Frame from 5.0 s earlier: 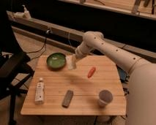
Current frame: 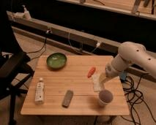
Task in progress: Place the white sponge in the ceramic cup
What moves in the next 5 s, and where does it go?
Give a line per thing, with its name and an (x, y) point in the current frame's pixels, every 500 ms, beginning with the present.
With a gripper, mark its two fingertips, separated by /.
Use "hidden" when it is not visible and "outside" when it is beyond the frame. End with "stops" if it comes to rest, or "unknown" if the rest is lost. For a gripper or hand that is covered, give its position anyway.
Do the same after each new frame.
white sponge: (98, 83) (99, 84) (100, 85) (101, 86) (102, 87) (102, 88) (103, 89) (104, 90) (105, 91) (105, 92) (104, 93)
robot's right gripper: (100, 83)/(105, 82) (101, 84)/(106, 83) (103, 85)/(104, 85) (106, 90)/(110, 90) (105, 91)/(112, 91) (107, 94)/(112, 94) (104, 91)/(109, 91) (108, 93)/(111, 93) (107, 92)/(111, 92) (105, 92)/(114, 92) (106, 93)/(109, 92)

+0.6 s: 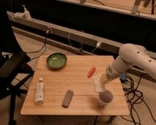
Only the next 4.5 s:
white sponge: (99, 84) (100, 85) (101, 86) (102, 87) (103, 88) (104, 89) (104, 90) (105, 91) (105, 92) (104, 93)
robot's right gripper: (100, 85)/(106, 84) (104, 86)/(105, 86) (106, 91)/(112, 91) (104, 90)/(110, 90) (108, 95)/(113, 94) (104, 91)/(109, 91) (108, 92)/(110, 92) (107, 92)/(112, 92) (105, 93)/(112, 93) (107, 93)/(110, 93)

